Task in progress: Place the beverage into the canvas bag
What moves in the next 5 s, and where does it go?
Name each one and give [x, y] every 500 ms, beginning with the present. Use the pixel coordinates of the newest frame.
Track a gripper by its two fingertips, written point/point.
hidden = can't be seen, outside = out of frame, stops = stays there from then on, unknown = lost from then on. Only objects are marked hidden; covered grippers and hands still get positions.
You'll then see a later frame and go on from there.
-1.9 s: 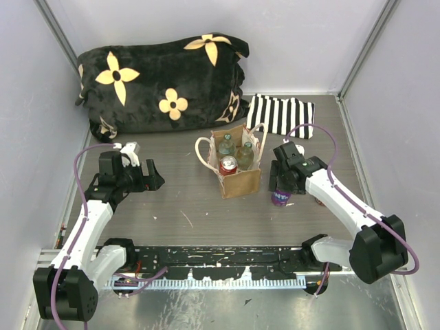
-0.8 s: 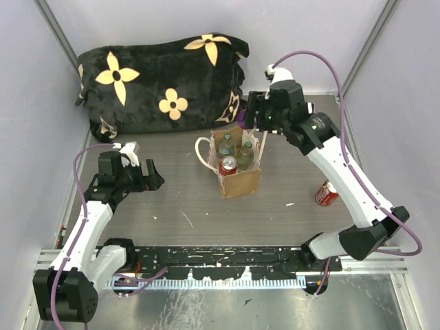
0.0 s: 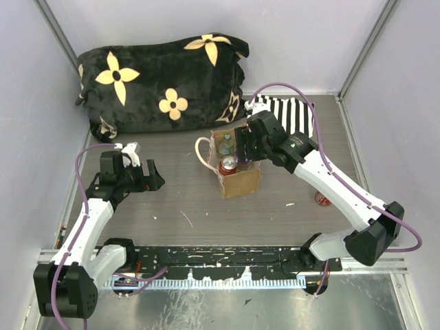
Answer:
purple soda can: [245, 155] [246, 159] [249, 164] [248, 167] [245, 173] stops
robot's left gripper: [143, 182]/[163, 180] [144, 182]/[164, 181] [145, 181]/[164, 180] [145, 180]/[164, 179] [145, 180]/[165, 179] [145, 180]/[165, 179] [145, 180]/[165, 179] [140, 175]/[161, 175] [136, 169]/[158, 170] [132, 170]/[155, 173] [134, 176]/[156, 180]
robot's right gripper: [238, 153]/[257, 150] [239, 156]/[258, 153] [241, 163]/[259, 160] [240, 167]/[258, 163] [239, 171]/[256, 167] [236, 168]/[256, 164] [235, 157]/[256, 154] [242, 123]/[265, 122] [278, 110]/[302, 114] [284, 110]/[310, 114] [313, 104]/[337, 112]

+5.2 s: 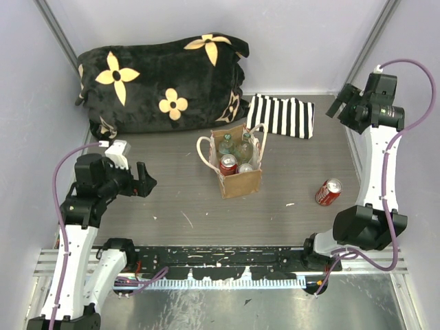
red cola can: [328, 192] [328, 192] [328, 192] [328, 192] [328, 192] [328, 192] [328, 192] [328, 192] [328, 192] [329, 182] [318, 136]
robot's left gripper: [133, 177]/[155, 181] [132, 172]/[154, 176] [138, 173]/[159, 176] [145, 170]/[164, 175] [149, 172]/[168, 177] [149, 171]/[168, 177] [149, 172]/[168, 178] [150, 173]/[168, 179] stops
robot's right gripper: [328, 114]/[349, 126] [326, 124]/[347, 136] [327, 134]/[349, 145] [320, 170]/[342, 180] [332, 174]/[354, 186] [328, 177]/[348, 191] [323, 181]/[344, 194] [324, 183]/[341, 194] [320, 185]/[338, 197] [321, 185]/[337, 195] [323, 132]/[339, 144]

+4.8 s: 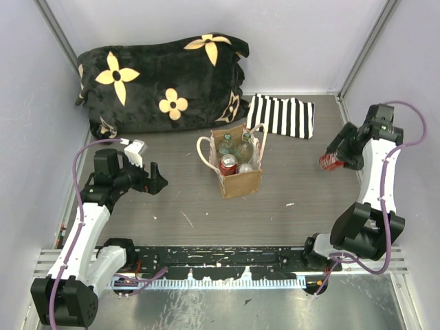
red cola can: [333, 160] [284, 104] [242, 130] [241, 161] [239, 168] [236, 171] [236, 171] [234, 172] [233, 174] [232, 175] [230, 176]
robot's right gripper: [327, 154]/[342, 165] [276, 93]/[293, 101] [237, 136]/[255, 138] [234, 161]/[252, 160] [231, 170]/[250, 168] [225, 173]/[244, 169] [225, 173]/[244, 169] [225, 174]/[244, 169] [224, 176]/[242, 171] [222, 179]/[240, 173] [220, 180]/[237, 176]

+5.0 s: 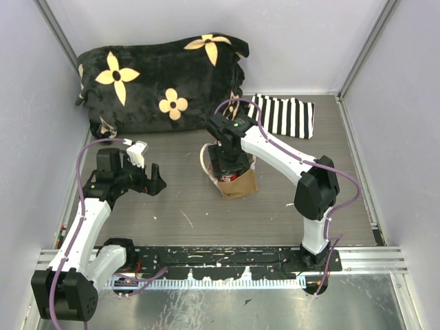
red cola can: [230, 176] [231, 172] [233, 172] [236, 170] [237, 171] [237, 171] [236, 174] [236, 175] stops
robot's right gripper: [220, 180]/[238, 176] [222, 173]/[240, 169] [225, 173]/[243, 170] [228, 171]/[246, 169] [229, 171]/[247, 170] [227, 170]/[245, 171] [228, 175]/[246, 176] [227, 175]/[245, 175] [226, 175]/[246, 175] [225, 172]/[247, 172] [235, 163]/[240, 163]

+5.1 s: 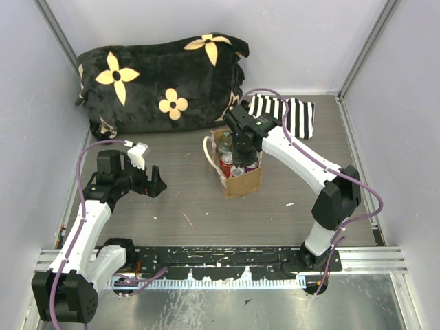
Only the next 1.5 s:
robot's left gripper: [147, 178]/[166, 185] [147, 178]/[166, 185] [143, 165]/[163, 172] [142, 166]/[162, 172]
robot's right gripper: [237, 166]/[240, 166] [233, 176]/[235, 176] [235, 133]/[262, 138] [266, 136]/[292, 145]

